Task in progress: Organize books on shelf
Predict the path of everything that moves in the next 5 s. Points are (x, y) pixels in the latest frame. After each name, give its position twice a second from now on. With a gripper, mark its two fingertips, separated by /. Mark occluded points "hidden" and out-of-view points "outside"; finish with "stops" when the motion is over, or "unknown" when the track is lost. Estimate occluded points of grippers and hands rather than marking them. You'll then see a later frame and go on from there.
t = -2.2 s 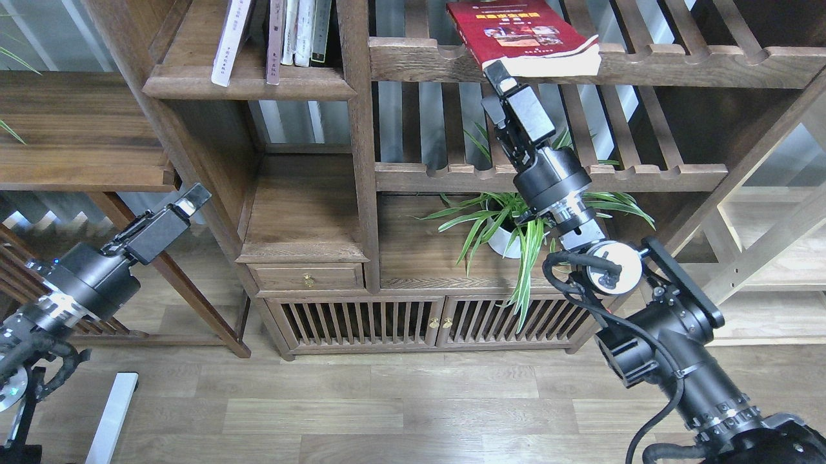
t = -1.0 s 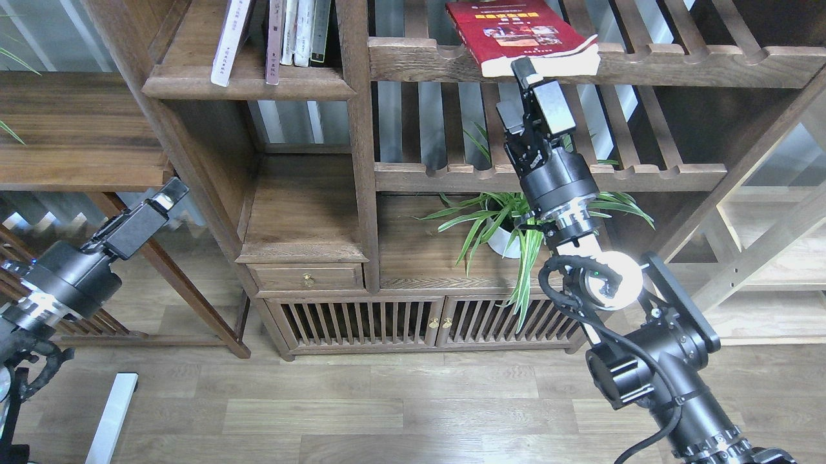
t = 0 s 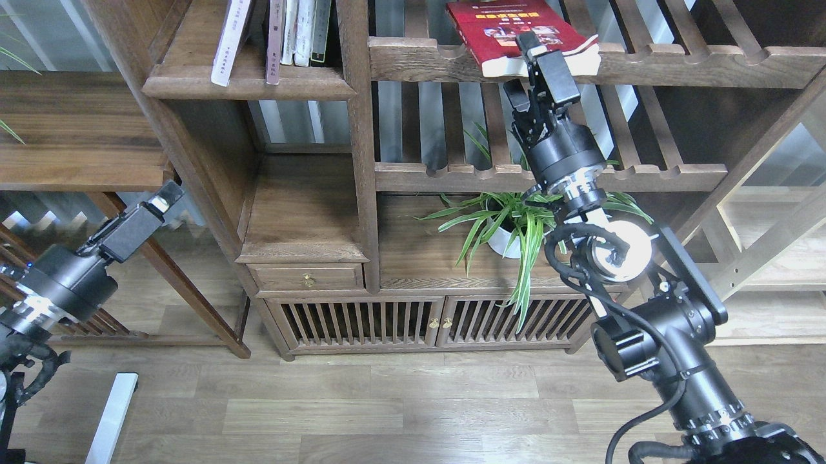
red book: (521, 35) (521, 35) (521, 35) (521, 33) (539, 23) (571, 8) (627, 24) (657, 79) (652, 173) (599, 211) (493, 229)
robot's left gripper: (147, 164)/(201, 216) (144, 183)/(198, 232) (143, 183)/(197, 233) (139, 186)/(193, 235) (138, 185)/(192, 234) (137, 187)/(191, 235) (142, 179)/(194, 227) (159, 188)/(207, 236) (185, 202)/(228, 250) (252, 213)/(299, 258) (285, 257)/(333, 295)
robot's right gripper: (543, 58)/(481, 79) (545, 57)/(483, 78) (563, 43)/(501, 62) (548, 28)/(494, 45) (530, 31)/(527, 32) (579, 11)/(576, 12) (635, 27)/(632, 27) (671, 109)/(666, 109) (660, 208)/(657, 208) (609, 233)/(606, 233) (510, 244)/(507, 246)

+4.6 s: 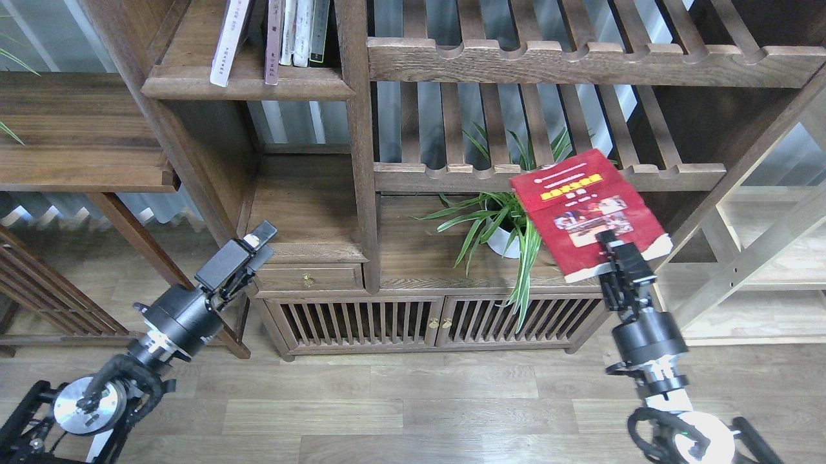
red book: (590, 215) (475, 232) (429, 262) (407, 274) (374, 296) (368, 303) (362, 304) (358, 308) (336, 303) (256, 261) (154, 199)
robot's left gripper: (257, 216)/(304, 261) (287, 266)/(334, 302) (301, 279)/(344, 313) (308, 283)/(354, 318) (325, 294)/(368, 329) (344, 296)/(370, 316) (353, 296)/(366, 306) (356, 307)/(356, 307) (345, 306)/(345, 306) (274, 275)/(274, 275) (189, 214)/(189, 214)
robot's right gripper: (598, 233)/(595, 234) (495, 247)/(491, 248) (449, 273)/(446, 275) (425, 285)/(423, 287) (400, 302)/(398, 304) (392, 312)/(390, 314) (389, 318)/(386, 320) (388, 319)/(384, 323) (413, 306)/(371, 344) (489, 276)/(442, 303) (497, 254)/(451, 279)

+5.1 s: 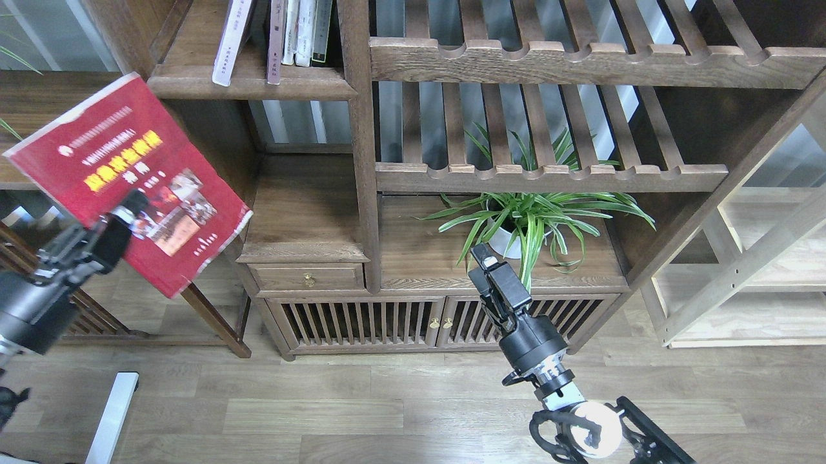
red book: (130, 184) (61, 100) (26, 56) (51, 19) (90, 0) (129, 0) (166, 0) (192, 0) (205, 0) (222, 0) (228, 8)
white book: (232, 35) (232, 35) (232, 35) (232, 35) (232, 35) (233, 35) (234, 35) (235, 35) (235, 35) (244, 34) (250, 35)
robot's left gripper: (153, 198)/(153, 198) (60, 105)/(60, 105) outside outside outside outside outside outside outside outside outside
robot's right gripper: (497, 248)/(451, 272) (494, 234)/(448, 258) (492, 229)/(446, 253) (490, 222)/(444, 247) (497, 214)/(447, 239) (511, 206)/(460, 229) (520, 206)/(468, 228) (526, 204)/(474, 225) (528, 207)/(476, 227) (531, 209)/(479, 229) (542, 206)/(490, 225)

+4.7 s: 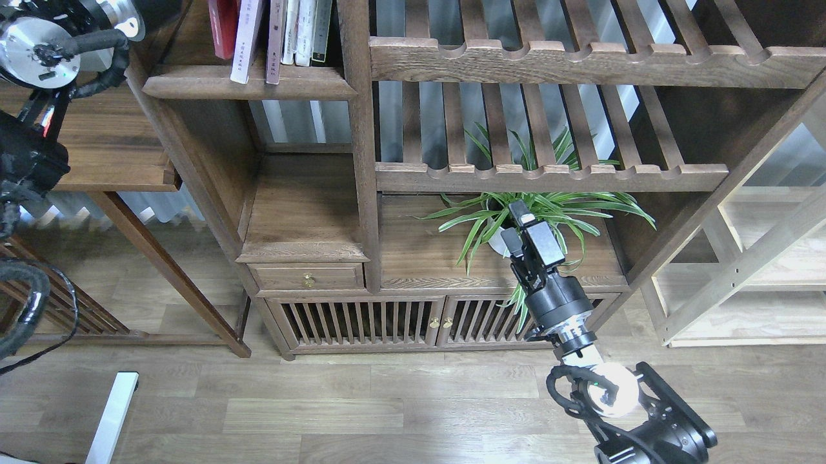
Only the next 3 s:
red book: (227, 3) (230, 13) (232, 24) stops
robot's left gripper: outside outside outside outside outside/(250, 11) outside/(274, 61) (219, 113)/(282, 158)
robot's right gripper: (534, 209)/(482, 228) (543, 206)/(490, 225) (542, 206)/(490, 225) (542, 206)/(489, 227) (542, 185)/(487, 208) (535, 182)/(479, 207) (526, 186)/(471, 211)

